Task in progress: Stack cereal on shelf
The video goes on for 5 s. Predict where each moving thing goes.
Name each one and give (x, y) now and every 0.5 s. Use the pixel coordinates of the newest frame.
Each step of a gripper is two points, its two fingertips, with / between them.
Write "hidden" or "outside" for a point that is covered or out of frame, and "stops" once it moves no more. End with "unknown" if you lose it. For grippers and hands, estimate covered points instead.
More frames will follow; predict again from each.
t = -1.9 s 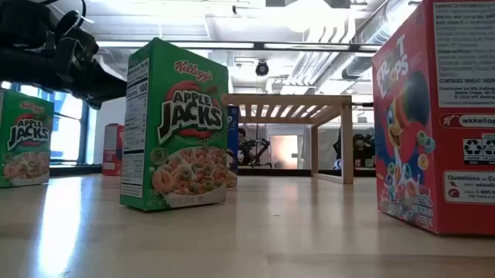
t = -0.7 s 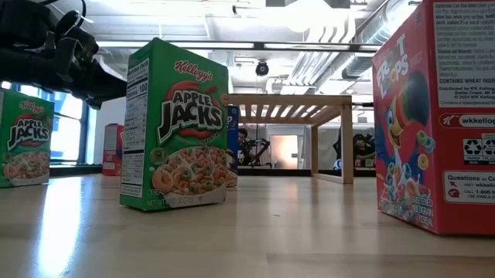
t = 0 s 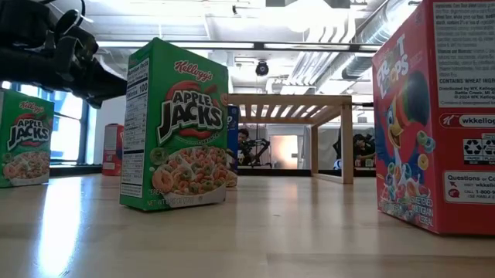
blue Frosted Flakes cereal box: (213, 147) (213, 147) (213, 147) (213, 147) (213, 147) (213, 147) (213, 147) (213, 147) (213, 147) (220, 83) (213, 39)
robot's left gripper: (138, 88)/(138, 88) (139, 50)/(139, 50) outside (184, 16)/(184, 16) (209, 79)/(208, 70) (219, 99)/(223, 94) (209, 107)/(215, 105) (198, 118)/(203, 116) (204, 122)/(208, 120) (207, 62)/(206, 56) (205, 15)/(204, 10)

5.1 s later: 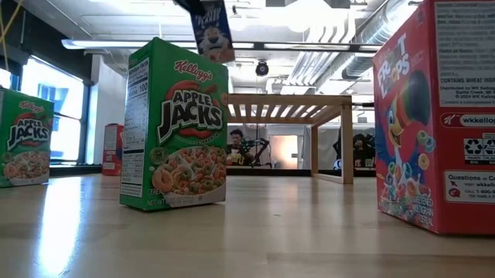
blue Frosted Flakes cereal box: (212, 30) (201, 72) hidden hidden hidden hidden hidden hidden hidden hidden hidden
robot's left gripper: (203, 22)/(203, 19) (198, 60)/(197, 59) (200, 72)/(200, 72) (203, 71)/(202, 71) (206, 59)/(206, 61) (189, 57)/(189, 55) (203, 93)/(203, 93) (199, 94)/(199, 94) (201, 93)/(201, 93) (215, 98)/(216, 98) (219, 92)/(219, 92)

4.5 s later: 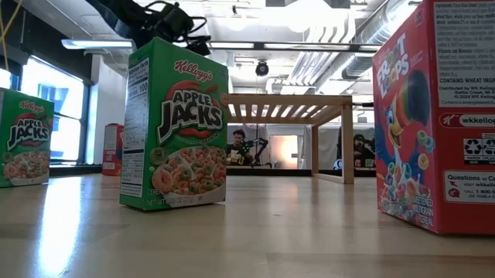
robot's left gripper: (215, 98)/(216, 98) (219, 92)/(219, 92) (205, 69)/(205, 69) (192, 37)/(192, 37) (193, 35)/(192, 34) (194, 11)/(194, 10) (210, 46)/(209, 46) (208, 38)/(207, 38) (207, 39)/(207, 39) (207, 51)/(207, 51) (207, 52)/(207, 52)
robot's right gripper: (376, 97)/(376, 97) (376, 97)/(376, 97) (376, 97)/(376, 97) (376, 97)/(376, 97) (376, 97)/(376, 97) (376, 94)/(376, 94) (378, 63)/(378, 63) (383, 40)/(383, 40) (376, 49)/(374, 54) (364, 64)/(366, 80) (396, 81)/(400, 92)

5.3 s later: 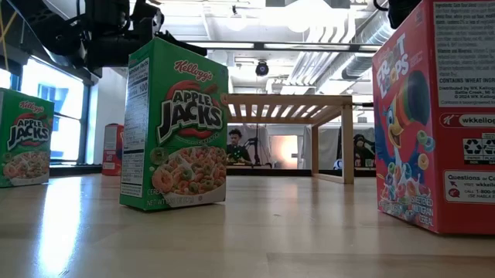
red Froot Loops cereal box: hidden hidden hidden (408, 91) (330, 39) (268, 35) (258, 68) (256, 79) (257, 81) (274, 87) (282, 90)
robot's right gripper: (413, 78)/(417, 93) (469, 106)/(472, 114) (487, 134)/(486, 140) (458, 111)/(458, 118) outside/(328, 8) (273, 21)/(272, 26) (268, 76)/(269, 79) (263, 76)/(265, 79) (253, 66)/(255, 69) (252, 62)/(255, 65) (312, 44)/(312, 45)

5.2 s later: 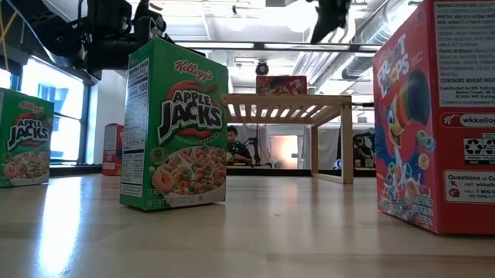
red Froot Loops cereal box: (282, 90) (282, 90) (277, 90) (272, 89) (268, 89) (277, 61) (300, 58) (292, 69) (302, 75) (320, 83) (324, 83)
robot's left gripper: (205, 57)/(205, 57) (213, 56)/(213, 56) (216, 59)/(216, 59) (215, 61)/(215, 61) (215, 62)/(215, 62) (215, 62)/(215, 62) (215, 62)/(215, 61) (215, 62)/(215, 62) (215, 61)/(215, 61) (215, 61)/(215, 60) (213, 64)/(213, 64)
robot's right gripper: (312, 52)/(312, 53) (314, 97)/(314, 97) (294, 77)/(295, 79) (285, 93)/(295, 99) (278, 95)/(284, 99) (286, 56)/(289, 60) (315, 56)/(317, 59) (301, 66)/(304, 70) (299, 66)/(303, 72) (294, 63)/(299, 69) (329, 41)/(333, 48)

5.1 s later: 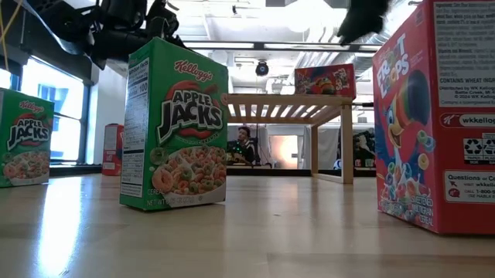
red Froot Loops cereal box: (325, 83) (325, 83) (324, 77) (322, 67) (328, 36) (316, 63) (300, 107) (298, 127) (304, 142) stops
robot's right gripper: (337, 45)/(341, 53) (355, 84)/(363, 90) (338, 96)/(345, 102) (336, 79)/(339, 83) (347, 32)/(348, 40) (335, 51)/(336, 61) (314, 103)/(316, 107) (303, 105)/(306, 112) (308, 65)/(306, 74) (293, 89)/(294, 100) (306, 130)/(306, 135)

